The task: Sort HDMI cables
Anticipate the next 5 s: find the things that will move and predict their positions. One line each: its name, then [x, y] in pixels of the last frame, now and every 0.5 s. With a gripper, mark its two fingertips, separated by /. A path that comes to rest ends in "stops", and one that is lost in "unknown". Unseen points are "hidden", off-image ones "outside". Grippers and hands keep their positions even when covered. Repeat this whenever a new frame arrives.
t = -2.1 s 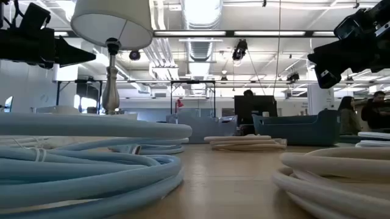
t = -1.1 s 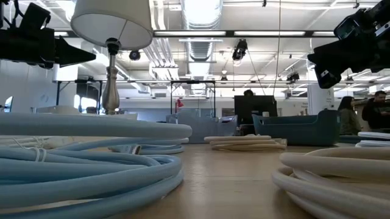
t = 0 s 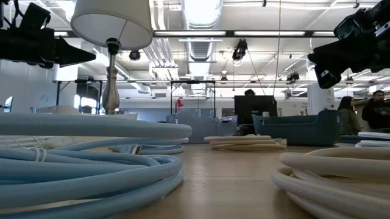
robot's left gripper: [93, 60]/[94, 60] [93, 60]/[94, 60] [93, 60]/[94, 60] [93, 60]/[94, 60] [93, 60]/[94, 60] [93, 60]/[94, 60] [93, 60]/[94, 60] [93, 59]/[94, 59] [94, 54]/[94, 53] [97, 26]/[98, 21] [102, 33]/[99, 22]
robot's right gripper: [313, 53]/[310, 57] [314, 53]/[309, 58] [313, 53]/[310, 57] [314, 53]/[309, 57] [313, 53]/[309, 57] [314, 53]/[309, 57] [305, 46]/[302, 49] [298, 33]/[298, 37] [300, 23]/[298, 31] [293, 15]/[291, 23] [263, 36]/[263, 44]

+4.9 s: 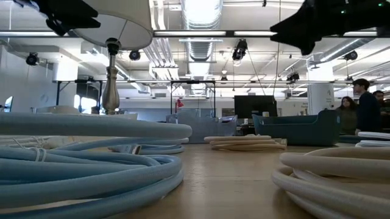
white coiled HDMI cable: [27, 145] [27, 145] [27, 145] [36, 120] [45, 94] [54, 69] [87, 68] [91, 91] [88, 108] [85, 120] [84, 120]
robot's left gripper: [103, 31]/[101, 24] [80, 69]/[76, 53] [36, 126]/[39, 124] [27, 152]/[32, 155] [40, 143]/[41, 142] [78, 72]/[80, 71] [112, 72]/[114, 73] [110, 104]/[112, 105] [98, 119]/[102, 122] [100, 118]/[106, 122] [115, 107]/[120, 111]
robot's right gripper: [269, 31]/[269, 39] [240, 47]/[242, 53] [220, 46]/[223, 50] [211, 63]/[214, 66] [211, 65]/[214, 67] [211, 65]/[214, 67] [211, 65]/[214, 67] [211, 65]/[214, 67] [211, 65]/[214, 67] [211, 65]/[214, 67] [219, 78]/[221, 81]

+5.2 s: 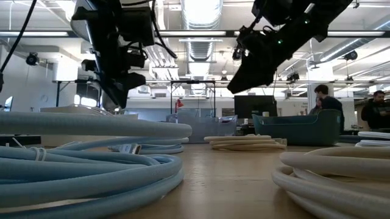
white coiled HDMI cable: [379, 142] [379, 142] [379, 142] [379, 142] [377, 141] [354, 128] [300, 90] [253, 72] [233, 75] [230, 68] [222, 68]
robot's left gripper: [120, 104]/[125, 107] [144, 98]/[147, 100] [150, 92]/[153, 95] [163, 84]/[166, 86] [167, 80]/[171, 83] [168, 80]/[171, 83] [178, 86]/[179, 87] [194, 69]/[191, 72] [201, 57]/[198, 62] [207, 44]/[204, 51] [201, 51]/[200, 53]
robot's right gripper: [228, 90]/[232, 93] [275, 90]/[282, 94] [316, 99]/[331, 103] [353, 133]/[379, 137] [357, 161]/[377, 163] [345, 148]/[346, 149] [263, 82]/[263, 82] [239, 77]/[239, 77] [221, 63]/[221, 64] [215, 48]/[215, 49] [212, 43]/[212, 44]

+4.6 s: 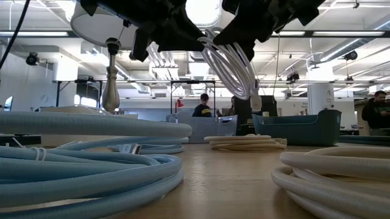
white coiled HDMI cable: [229, 67] [221, 69] [210, 89] [189, 95] [155, 83] [114, 85] [89, 91] [86, 99] [80, 107] [74, 114] [74, 115]
robot's left gripper: [207, 43]/[204, 49] [198, 57]/[197, 57] [192, 65]/[192, 65] [177, 73]/[177, 73] [138, 59]/[138, 60] [104, 58]/[104, 58] [80, 67]/[80, 67] [81, 80]/[83, 80] [80, 76]/[84, 77] [87, 60]/[91, 60] [103, 54]/[106, 54]
robot's right gripper: [212, 44]/[212, 45] [212, 43]/[212, 44] [212, 48]/[211, 57] [215, 64]/[216, 72] [217, 67]/[217, 74] [218, 68]/[216, 73] [218, 68]/[216, 73] [218, 68]/[216, 73] [209, 56]/[208, 63] [198, 68]/[198, 73] [162, 102]/[156, 109]

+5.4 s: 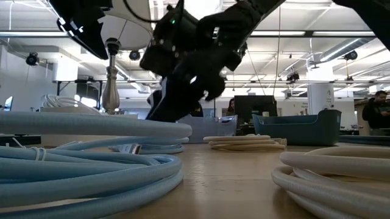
blue coiled HDMI cable: [149, 145] [151, 145] [151, 145] [152, 141] [161, 118] [186, 75] [187, 93] [188, 111] [189, 121] stops
robot's right gripper: [144, 135]/[139, 137] [144, 147]/[143, 146] [150, 148]/[148, 146] [150, 152]/[150, 151] [152, 117]/[152, 117] [183, 67]/[183, 67] [185, 82]/[185, 82] [181, 100]/[182, 100] [172, 110]/[175, 111] [167, 109]/[173, 110] [163, 107]/[168, 105]

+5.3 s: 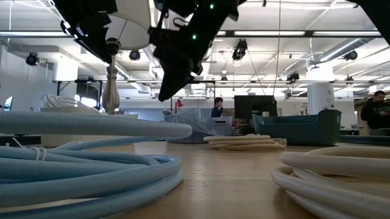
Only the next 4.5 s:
blue coiled HDMI cable: [85, 167] [85, 167] [85, 167] [85, 167] [82, 170] [75, 178] [112, 149] [155, 114] [177, 104] [199, 94]
robot's left gripper: [108, 61]/[111, 62] [108, 61]/[111, 62] [108, 61]/[111, 62] [108, 62]/[111, 63] [102, 74]/[105, 76] [100, 80]/[102, 82] [101, 79]/[103, 82] [104, 79]/[106, 81] [106, 79]/[109, 80] [106, 79]/[109, 80]
robot's right gripper: [162, 99]/[166, 98] [173, 69]/[176, 71] [168, 74]/[170, 84] [144, 84]/[149, 97] [122, 149]/[133, 158] [98, 171]/[110, 168] [137, 161]/[137, 161] [170, 65]/[171, 65] [203, 50]/[203, 50] [205, 84]/[206, 83]

